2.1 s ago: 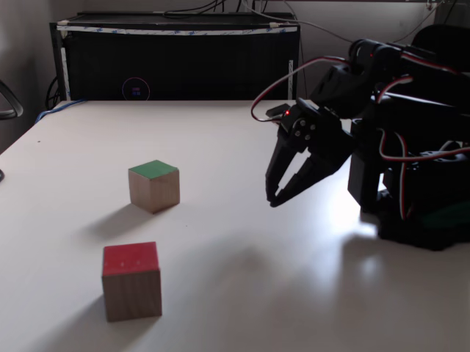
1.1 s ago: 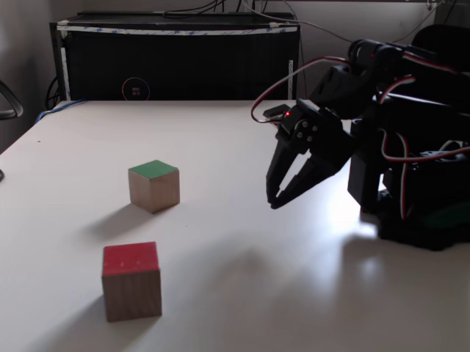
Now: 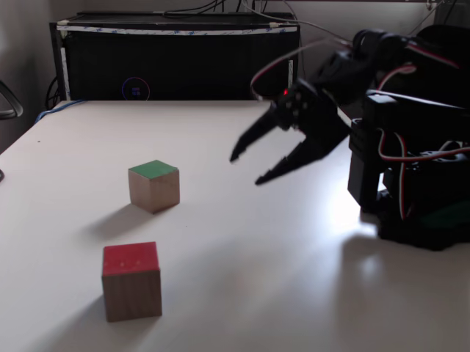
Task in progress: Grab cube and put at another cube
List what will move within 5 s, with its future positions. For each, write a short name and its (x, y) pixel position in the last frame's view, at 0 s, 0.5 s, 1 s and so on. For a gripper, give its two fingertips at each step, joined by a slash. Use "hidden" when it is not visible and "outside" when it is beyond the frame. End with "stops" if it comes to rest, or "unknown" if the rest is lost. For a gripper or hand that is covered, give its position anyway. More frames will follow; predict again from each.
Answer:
green-topped wooden cube: (154, 186) (154, 186) (154, 186) (154, 186) (154, 186) (154, 186) (154, 185) (152, 182) (156, 163) (178, 160) (184, 183)
gripper: (254, 185)/(234, 167) (219, 139)/(192, 116) (180, 155)/(155, 141) (172, 147)/(146, 138) (175, 146)/(142, 136) (179, 166)/(143, 157) (171, 185)/(138, 176) (168, 181)/(147, 174) (172, 158)/(144, 151) (203, 156)/(163, 149) (212, 181)/(165, 176)

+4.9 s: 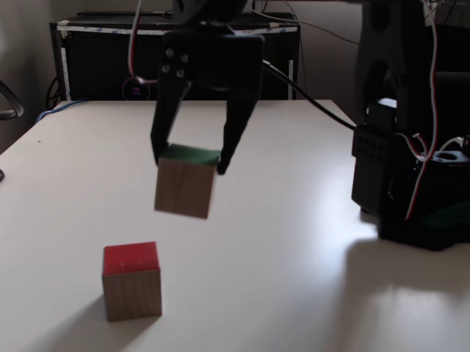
green-topped wooden cube: (187, 180) (170, 191) (153, 201) (136, 212) (132, 216) (132, 228) (128, 230) (124, 232) stops
gripper: (215, 175)/(169, 170) (192, 195)/(144, 188) (171, 204)/(125, 196) (166, 208)/(121, 199) (166, 214)/(120, 205) (162, 222)/(117, 213) (159, 227)/(110, 217) (157, 224)/(94, 211) (197, 116)/(129, 92) (240, 7)/outside (256, 74)/(254, 71)

